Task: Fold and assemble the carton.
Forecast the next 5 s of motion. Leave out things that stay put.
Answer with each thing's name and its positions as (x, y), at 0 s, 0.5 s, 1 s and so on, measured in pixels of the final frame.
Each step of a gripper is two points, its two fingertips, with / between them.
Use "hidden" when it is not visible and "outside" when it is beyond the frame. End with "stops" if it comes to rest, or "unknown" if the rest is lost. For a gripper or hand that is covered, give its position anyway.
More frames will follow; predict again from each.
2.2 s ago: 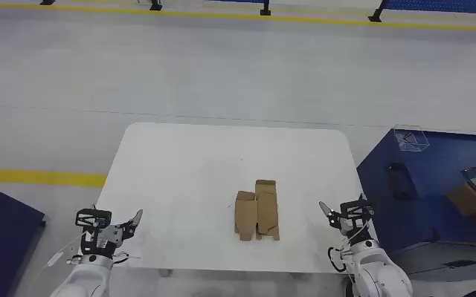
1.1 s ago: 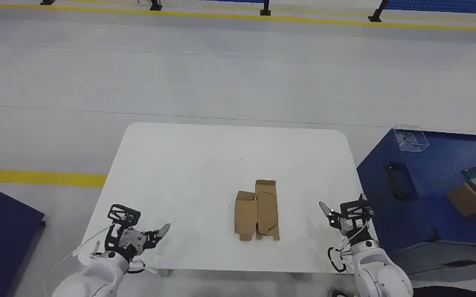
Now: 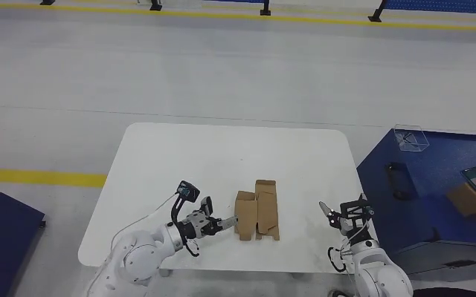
brown cardboard carton: (257, 212) (257, 212) (257, 212) (260, 210) (264, 186) (259, 189) (259, 192) (257, 196) (255, 201) (249, 198) (239, 191)
robot's left gripper: (213, 202)/(237, 221) (234, 204)/(252, 202) (236, 213)/(254, 206) (247, 209)/(250, 207) (249, 185)/(249, 185) (240, 191)/(240, 192) (237, 189)/(237, 190) (236, 199)/(235, 199) (234, 202)/(234, 202) (184, 197)/(168, 195) (172, 200)/(156, 197)
robot's right gripper: (317, 205)/(361, 196) (317, 205)/(361, 196) (317, 205)/(361, 196) (317, 205)/(361, 196) (317, 205)/(361, 196) (316, 204)/(359, 195) (318, 188)/(315, 194) (290, 199)/(281, 208) (270, 207)/(270, 207) (270, 207)/(270, 207) (261, 202)/(260, 202)

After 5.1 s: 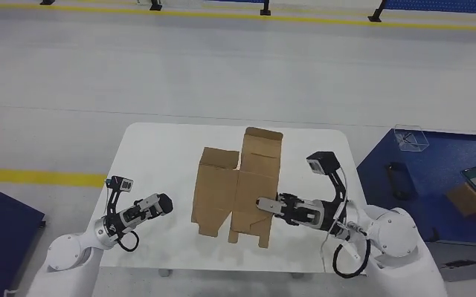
brown cardboard carton: (237, 189) (230, 187) (222, 185) (235, 186) (243, 188) (242, 189) (273, 179) (268, 180) (214, 197) (219, 197) (224, 197)
robot's right gripper: (255, 202)/(255, 202) (223, 206)/(223, 205) (245, 190)/(244, 190) (257, 210)/(257, 212) (270, 187)/(270, 188) (286, 201)/(285, 201) (261, 215)/(260, 214) (283, 178)/(284, 176) (247, 198)/(247, 197) (274, 187)/(275, 187) (269, 200)/(269, 199)

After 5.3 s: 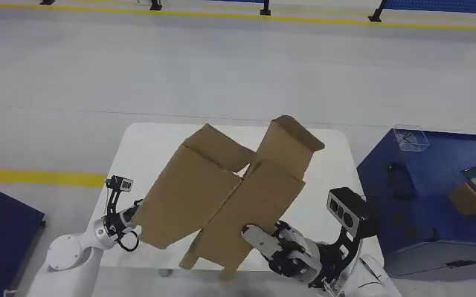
brown cardboard carton: (227, 197) (235, 180) (229, 166) (227, 177) (233, 186) (240, 209) (233, 226) (225, 240) (217, 242) (221, 238) (233, 228)
robot's left gripper: (172, 200)/(156, 197) (172, 200)/(156, 197) (172, 200)/(156, 197) (172, 200)/(156, 197) (172, 200)/(156, 197) (171, 198)/(152, 193) (186, 222)/(172, 205) (198, 238)/(187, 230) (198, 236)/(198, 236) (196, 250)/(196, 250) (200, 258)/(200, 258)
robot's right gripper: (244, 228)/(243, 227) (246, 233)/(245, 232) (249, 170)/(248, 171) (258, 184)/(258, 185) (248, 208)/(248, 208) (255, 213)/(255, 213) (244, 243)/(244, 243) (239, 250)/(239, 250) (234, 249)/(234, 249) (272, 205)/(258, 232) (249, 211)/(243, 229)

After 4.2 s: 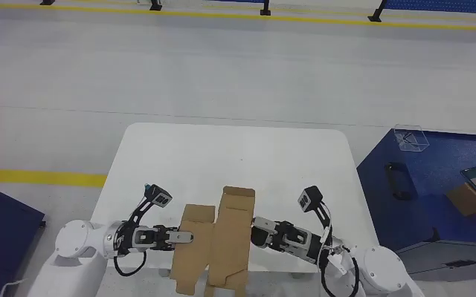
brown cardboard carton: (214, 244) (226, 234) (238, 225) (250, 215) (251, 211) (244, 215) (245, 219) (248, 223) (250, 221) (250, 219) (252, 214)
robot's left gripper: (194, 238)/(194, 238) (201, 258)/(201, 258) (200, 258)/(200, 258) (197, 231)/(176, 236) (185, 207)/(146, 217) (201, 206)/(222, 261) (216, 213)/(237, 273) (235, 238)/outside (241, 233)/outside (241, 233)/outside (236, 218)/(257, 281)
robot's right gripper: (253, 219)/(251, 230) (266, 205)/(253, 232) (243, 216)/(242, 221) (271, 186)/(271, 187) (272, 186)/(272, 186) (265, 189)/(265, 189) (261, 191)/(261, 191) (250, 196)/(249, 197) (245, 201)/(245, 202) (245, 201)/(245, 202) (263, 183)/(263, 183)

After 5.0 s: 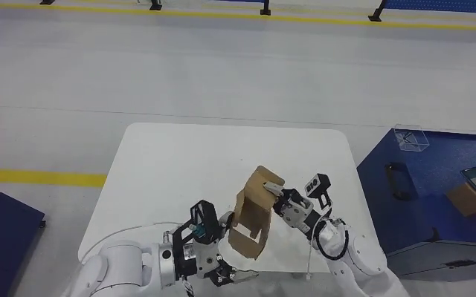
brown cardboard carton: (252, 214) (269, 207) (272, 189) (266, 193) (267, 195) (266, 195) (266, 195) (248, 184) (235, 185) (240, 193) (241, 207)
robot's left gripper: (236, 218)/(257, 281) (230, 192)/(267, 252) (215, 187)/(263, 237) (217, 186)/(265, 227) (218, 176)/(265, 213) (243, 188)/(244, 189) (244, 188)/(244, 189) (230, 174)/(230, 174) (213, 169)/(214, 169) (220, 181)/(220, 181) (224, 211)/(224, 210)
robot's right gripper: (263, 183)/(263, 183) (282, 174)/(281, 174) (282, 166)/(282, 167) (272, 173)/(271, 174) (270, 176)/(270, 176) (273, 171)/(264, 183) (287, 163)/(260, 200) (286, 165)/(258, 205) (306, 169)/(273, 221) (317, 174)/(273, 234) (357, 152)/(305, 196)

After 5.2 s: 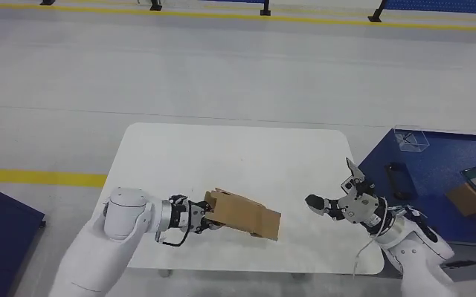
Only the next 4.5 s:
brown cardboard carton: (241, 214) (251, 219) (255, 220) (260, 229) (263, 235) (260, 238) (256, 242) (253, 245) (255, 247) (257, 249)
robot's left gripper: (224, 219)/(224, 218) (231, 220)/(231, 220) (236, 221)/(236, 221) (239, 229)/(240, 228) (240, 234)/(240, 233) (231, 241)/(237, 215) (189, 201)/(166, 172) (209, 224)/(215, 198) (222, 234)/(232, 212) (231, 238)/(242, 223)
robot's right gripper: (350, 157)/(306, 200) (355, 156)/(313, 195) (316, 179)/(285, 219) (303, 184)/(271, 223) (276, 199)/(263, 217) (268, 207)/(268, 208) (260, 228)/(260, 228) (253, 241)/(253, 241) (253, 244)/(253, 244) (253, 245)/(253, 245)

